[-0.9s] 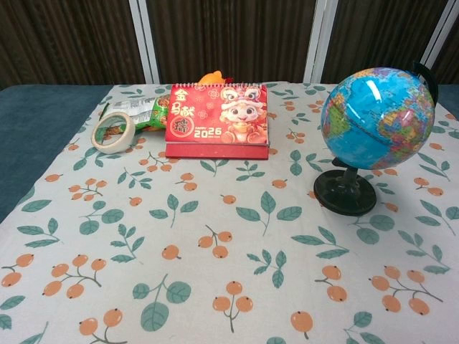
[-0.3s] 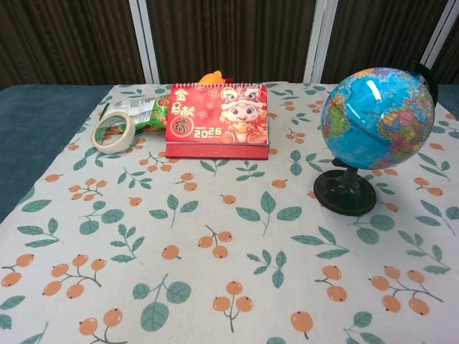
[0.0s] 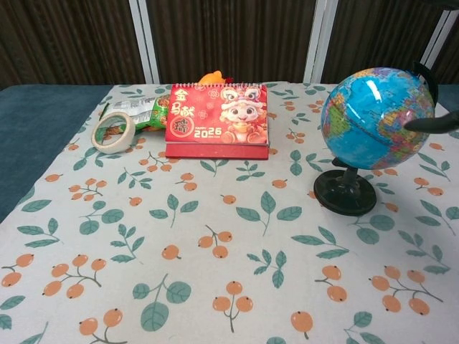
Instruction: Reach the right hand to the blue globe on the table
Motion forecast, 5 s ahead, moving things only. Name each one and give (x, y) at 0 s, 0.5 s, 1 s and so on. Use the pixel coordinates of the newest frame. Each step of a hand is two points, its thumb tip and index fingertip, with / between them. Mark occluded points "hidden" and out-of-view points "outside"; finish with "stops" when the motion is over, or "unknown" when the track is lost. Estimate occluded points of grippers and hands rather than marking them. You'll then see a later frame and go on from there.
black five-fingered robot hand: (404, 126)/(422, 1) (369, 115)/(360, 4) (388, 123)/(379, 19) (414, 130)/(404, 35) (437, 134)/(422, 39) (421, 131)/(399, 26) (401, 129)/(381, 26) (417, 132)/(400, 38) (435, 135)/(418, 47) outside outside

